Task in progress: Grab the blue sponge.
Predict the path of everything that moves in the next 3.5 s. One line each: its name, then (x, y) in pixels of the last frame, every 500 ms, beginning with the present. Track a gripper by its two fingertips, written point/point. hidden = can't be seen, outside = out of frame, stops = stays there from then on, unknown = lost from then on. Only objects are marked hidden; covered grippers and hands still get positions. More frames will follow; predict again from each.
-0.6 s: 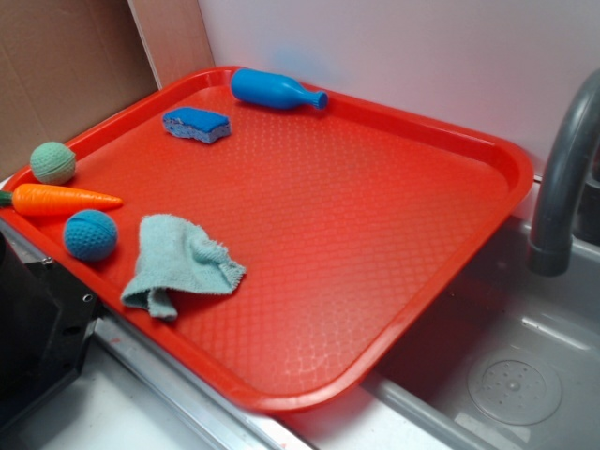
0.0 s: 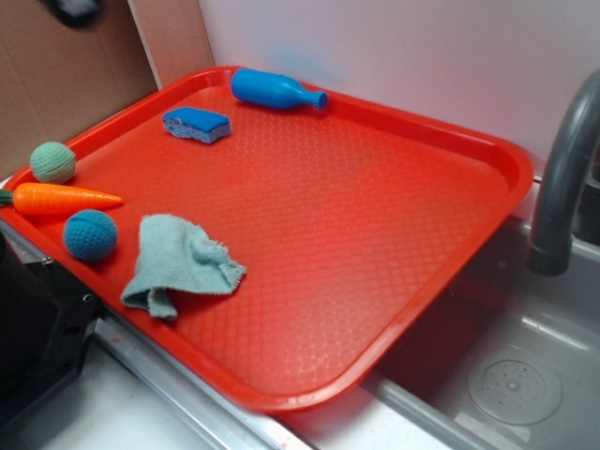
blue sponge: (197, 125) (197, 125) (197, 125) (196, 123) (195, 122) (187, 102) (174, 71) (164, 46)
robot's right gripper: outside/(78, 16) (165, 33)/(172, 51) (175, 41)/(175, 59) (202, 74)/(185, 97) (227, 112)/(207, 136) (207, 132)/(193, 150) (194, 108)/(185, 128) (192, 27)/(208, 50)

